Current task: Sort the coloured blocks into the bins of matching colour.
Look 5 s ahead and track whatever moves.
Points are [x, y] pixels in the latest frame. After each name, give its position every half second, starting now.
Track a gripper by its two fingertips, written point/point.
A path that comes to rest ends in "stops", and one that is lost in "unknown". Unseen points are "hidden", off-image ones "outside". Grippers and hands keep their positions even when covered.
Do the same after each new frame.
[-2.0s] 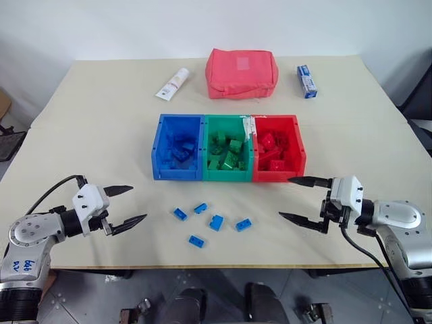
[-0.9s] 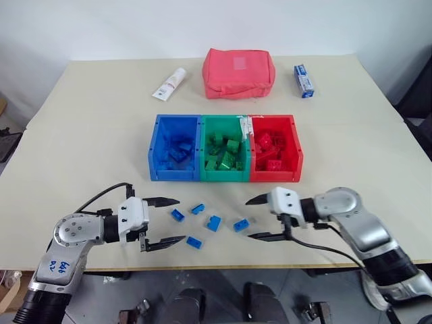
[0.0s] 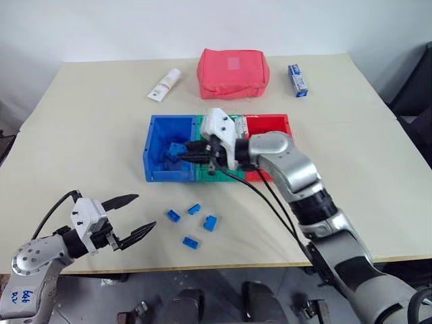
tall blue block: [210, 223] [209, 223] [209, 223] [212, 223] [214, 224] [217, 204] [208, 165] [178, 156] stops
narrow blue block: [194, 209] [193, 210] [193, 209] [194, 209] hidden hidden [198, 208] [196, 208] [199, 208] [198, 208] [194, 191]
left gripper: [139, 195]/[157, 222] [143, 193]/[160, 219] [157, 197]/[168, 227] [188, 201]/[192, 234] [225, 211]/[223, 238] [226, 196]/[227, 213] [210, 154]/[219, 173] [170, 141]/[189, 162] [144, 169]/[156, 195] [190, 189]/[201, 216] [196, 183]/[205, 200]
right gripper: [181, 144]/[175, 156] [195, 125]/[186, 157] [249, 163]/[245, 200] [281, 194]/[277, 229] [286, 201]/[281, 238] [292, 195]/[282, 230] [290, 176]/[275, 211] [284, 168]/[270, 202] [284, 172]/[273, 206] [277, 184]/[271, 220] [278, 181]/[269, 216]

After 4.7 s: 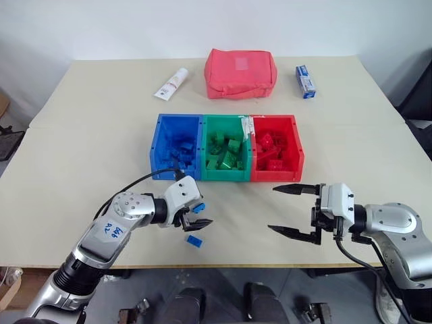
narrow blue block: [198, 208] [191, 180] [184, 159] [181, 156] [184, 157] [186, 157] [186, 157] [186, 157] [183, 158] [179, 159] [185, 158]
flat blue block: [194, 241] [194, 241] [194, 240] [193, 241] [194, 241] [196, 236] [197, 223] [198, 210] [187, 166] [171, 148] [177, 148]
left gripper: [203, 198]/[213, 221] [191, 174]/[199, 187] [180, 148]/[189, 155] [156, 143]/[168, 156] [136, 179]/[145, 207] [160, 206]/[160, 237] [182, 206]/[182, 226] [205, 206]/[204, 215] [183, 156]/[196, 169] [154, 144]/[174, 164] [159, 180]/[167, 209]
right gripper: [272, 189]/[267, 225] [283, 176]/[271, 210] [290, 163]/[273, 195] [286, 159]/[270, 192] [271, 175]/[263, 210] [266, 191]/[264, 228] [272, 197]/[270, 235] [278, 204]/[276, 241] [281, 175]/[270, 208] [281, 164]/[267, 197] [272, 183]/[267, 218]

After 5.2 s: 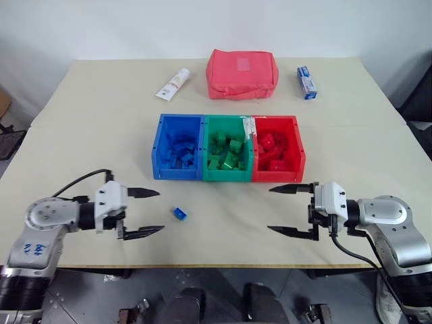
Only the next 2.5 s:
small blue block: [180, 213] [179, 204] [179, 195] [175, 151] [174, 147] [173, 144]
left gripper: [161, 194]/[165, 227] [168, 191]/[171, 214] [176, 187]/[178, 201] [168, 149]/[178, 158] [150, 162]/[161, 177] [132, 176]/[144, 195]
right gripper: [269, 190]/[267, 226] [270, 188]/[266, 224] [271, 186]/[266, 221] [275, 168]/[263, 201] [278, 173]/[267, 206] [281, 178]/[272, 211]

